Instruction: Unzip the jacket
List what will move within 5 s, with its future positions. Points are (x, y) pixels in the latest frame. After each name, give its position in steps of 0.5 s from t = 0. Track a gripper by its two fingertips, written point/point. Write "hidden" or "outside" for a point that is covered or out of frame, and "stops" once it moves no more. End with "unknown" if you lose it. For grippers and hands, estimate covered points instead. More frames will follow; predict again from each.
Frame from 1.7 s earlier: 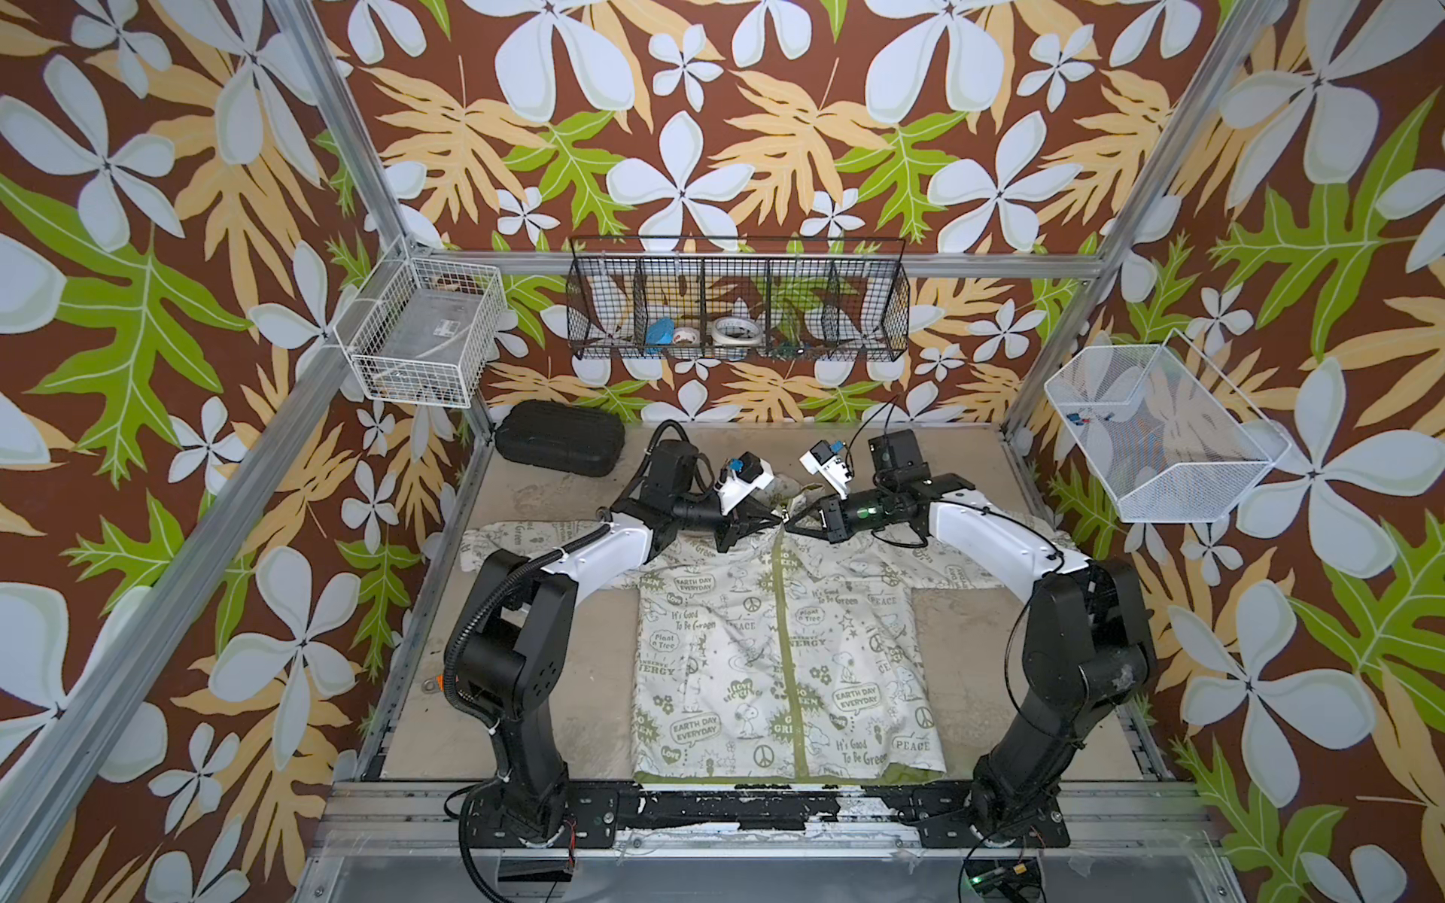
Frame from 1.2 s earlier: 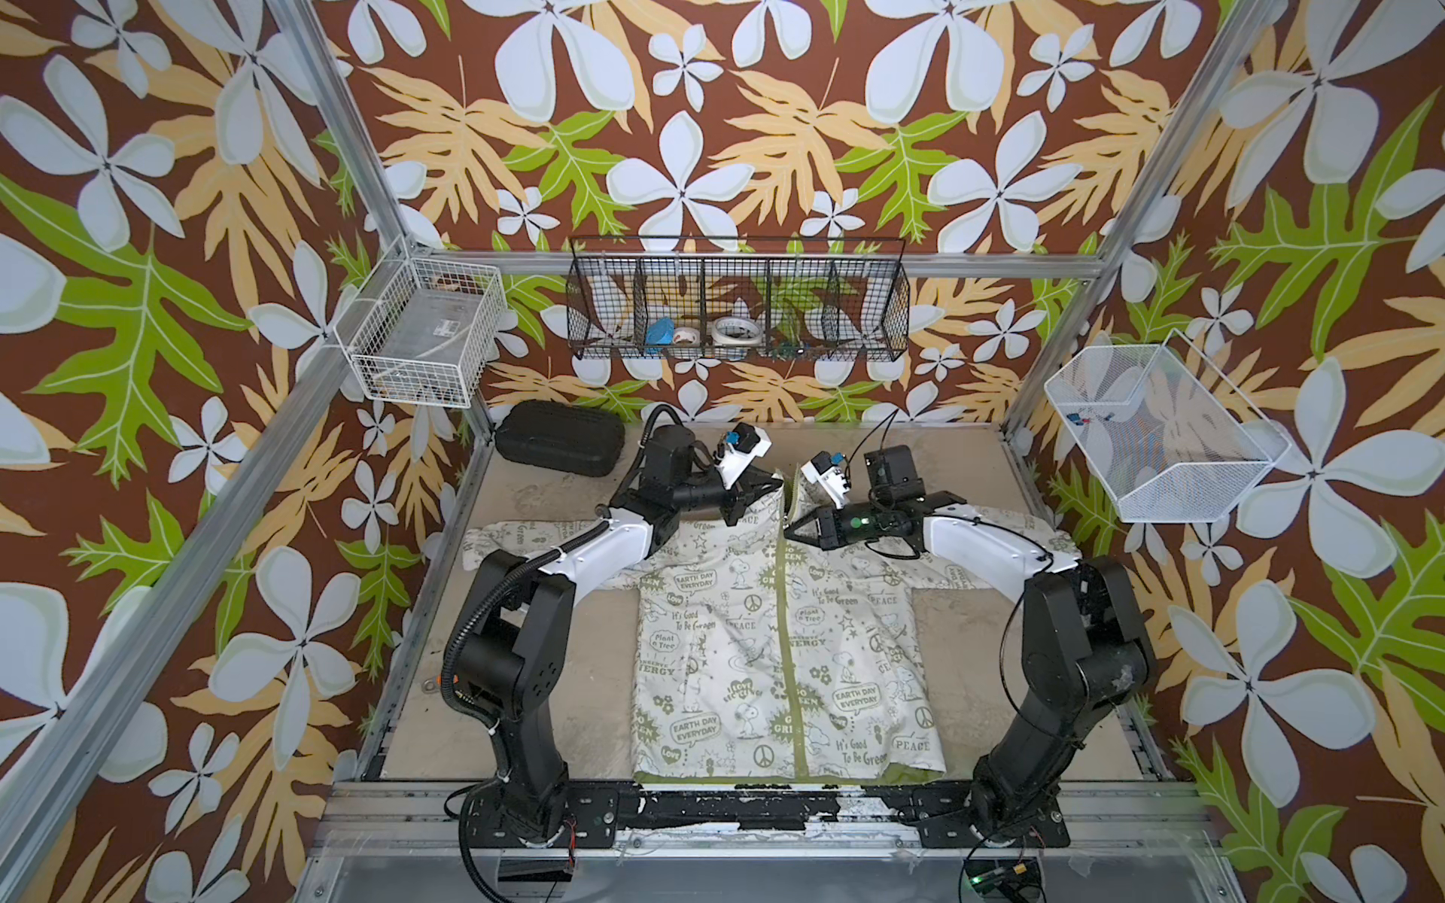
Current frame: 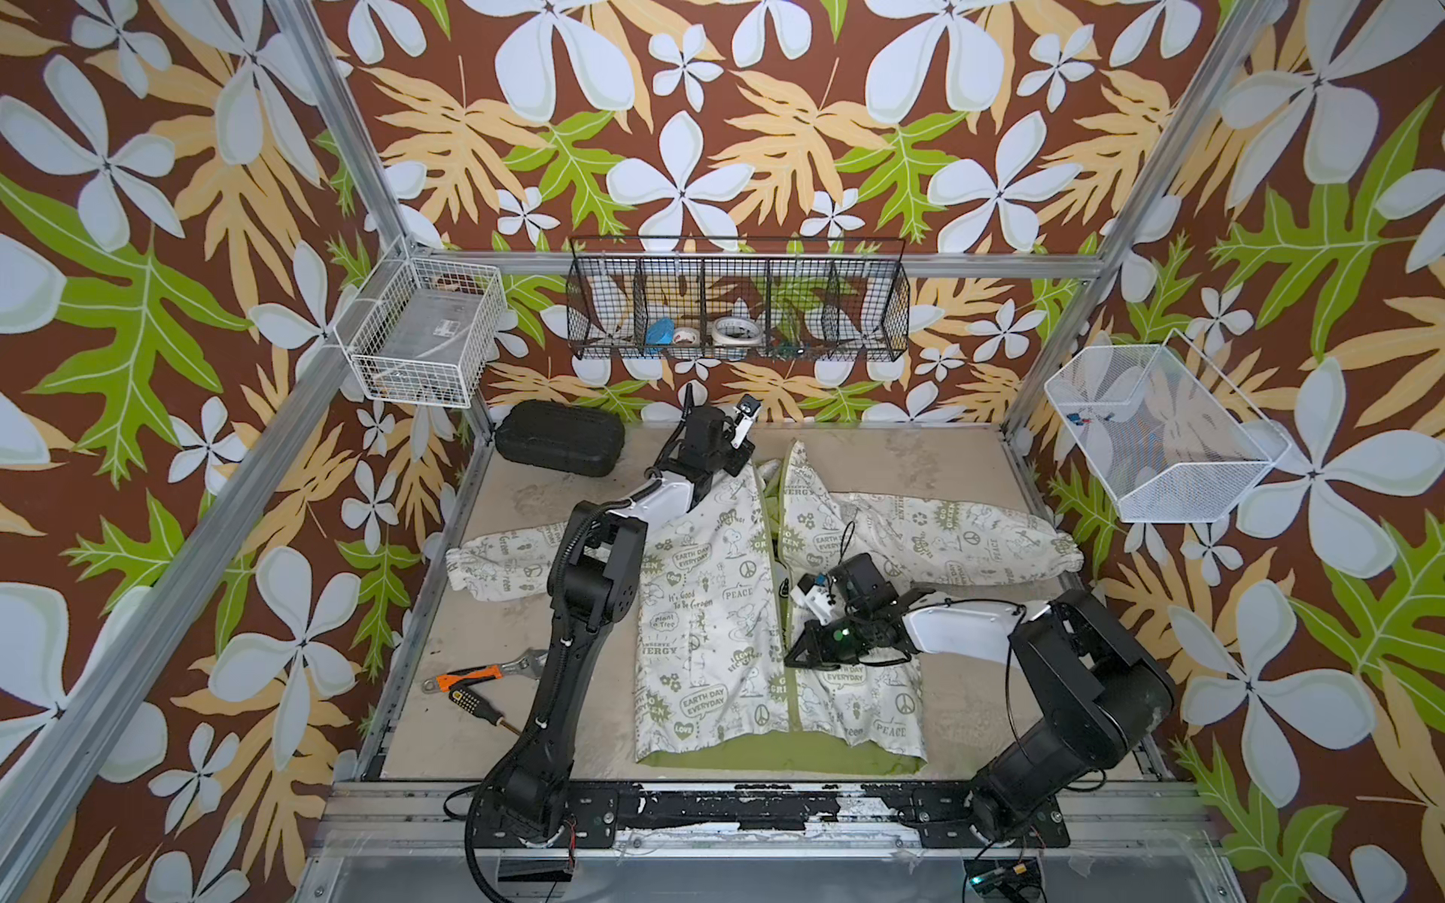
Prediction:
white and green printed jacket: (774, 610) (774, 610) (774, 611) (774, 612) (774, 611) (774, 610) (774, 610) (774, 610) (806, 614) stops
robot's left gripper: (743, 431)/(745, 432) (744, 437)/(746, 438) (746, 447)/(747, 448) (750, 449)/(751, 450) (745, 437)/(749, 440) (686, 404)/(733, 419) (674, 473)/(716, 486) (700, 498)/(728, 505) (727, 441)/(763, 456) (772, 478)/(787, 486) (763, 539)/(764, 540)
robot's right gripper: (787, 664)/(787, 664) (798, 712)/(798, 712) (810, 740)/(810, 740) (798, 745)/(799, 745) (814, 777)/(824, 779) (813, 636)/(840, 642) (839, 549)/(863, 558) (840, 547)/(849, 551) (874, 512)/(894, 521) (837, 459)/(858, 465) (814, 499)/(821, 501)

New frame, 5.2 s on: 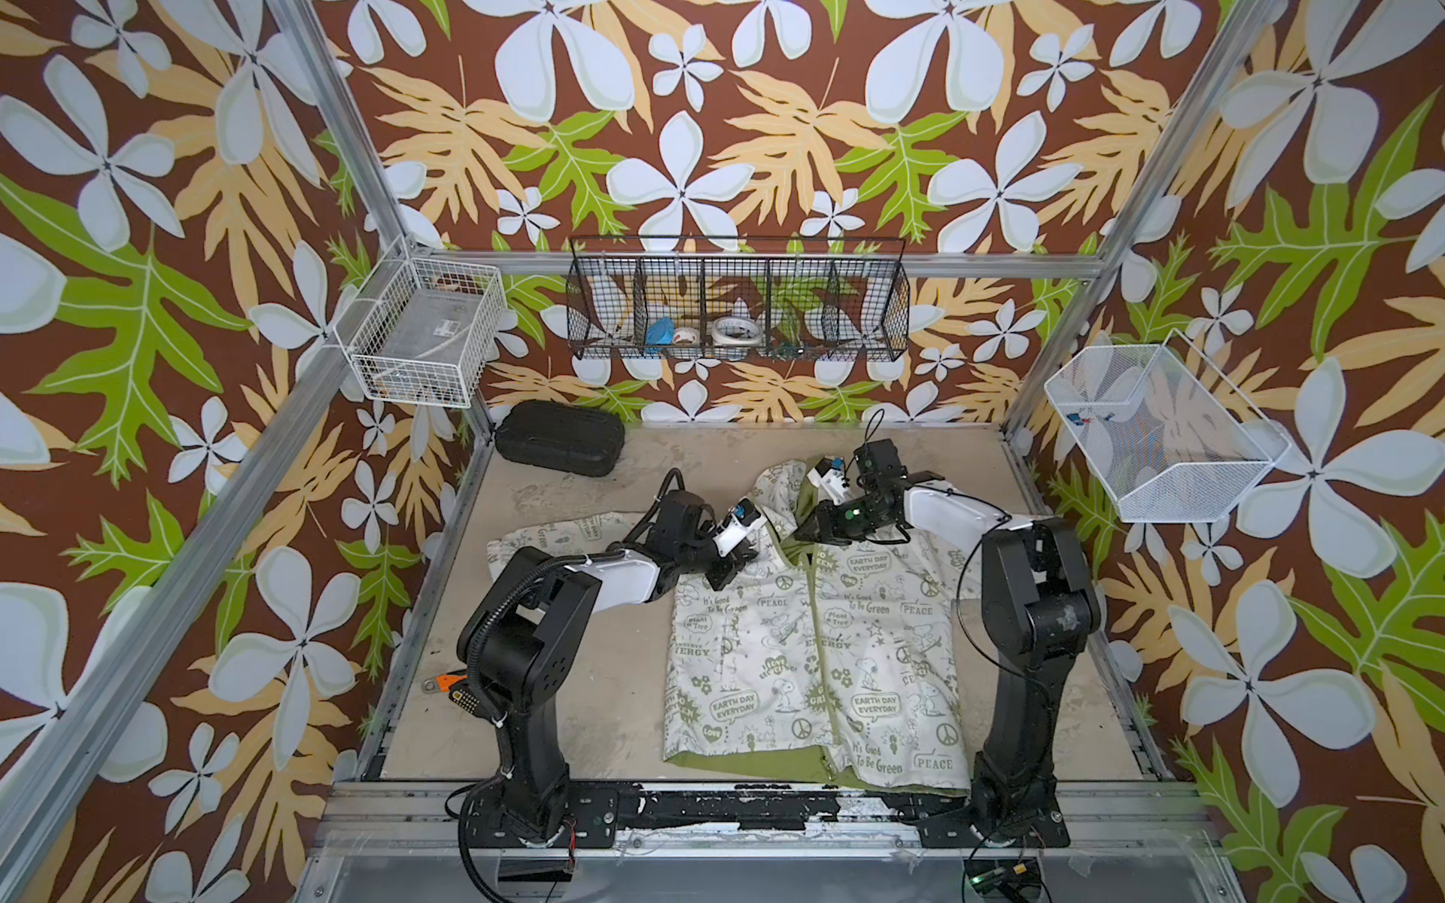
robot's left gripper: (755, 554)/(756, 555) (752, 552)/(753, 553) (751, 549)/(752, 551) (729, 520)/(754, 554) (730, 479)/(756, 505) (730, 480)/(756, 498) (732, 484)/(758, 502) (763, 479)/(791, 496) (773, 507)/(796, 522) (746, 466)/(748, 468) (712, 407)/(723, 409)
robot's right gripper: (795, 535)/(803, 535) (778, 488)/(802, 495) (763, 488)/(779, 494) (755, 421)/(764, 427) (782, 421)/(794, 430) (779, 468)/(793, 477) (777, 435)/(777, 435) (794, 407)/(794, 407) (808, 405)/(808, 405) (813, 414)/(813, 415) (818, 410)/(821, 423)

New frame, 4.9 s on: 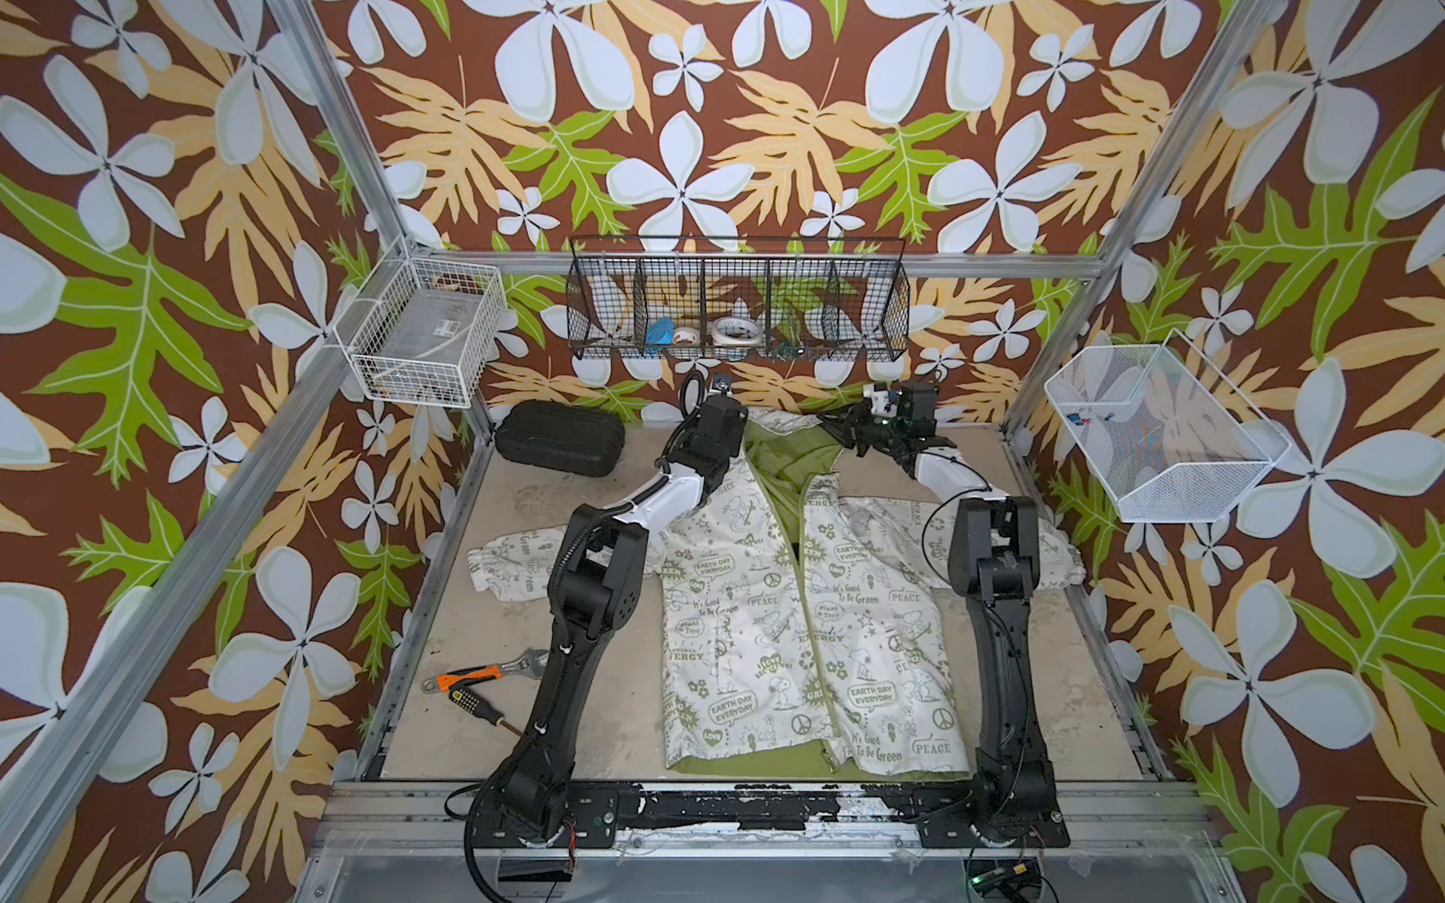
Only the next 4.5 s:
robot's left gripper: (716, 417)/(717, 417) (681, 401)/(726, 406) (654, 446)/(700, 447) (641, 455)/(690, 464) (624, 507)/(673, 513) (624, 509)/(673, 512) (624, 508)/(670, 509) (601, 494)/(654, 497) (497, 516)/(553, 491) (500, 566)/(553, 538)
robot's right gripper: (818, 414)/(819, 421) (830, 428)/(840, 445) (841, 516)/(852, 525) (857, 513)/(884, 520) (808, 654)/(835, 656) (807, 686)/(810, 686) (813, 735)/(814, 735) (845, 622)/(872, 626) (954, 555)/(1002, 566) (928, 557)/(974, 560)

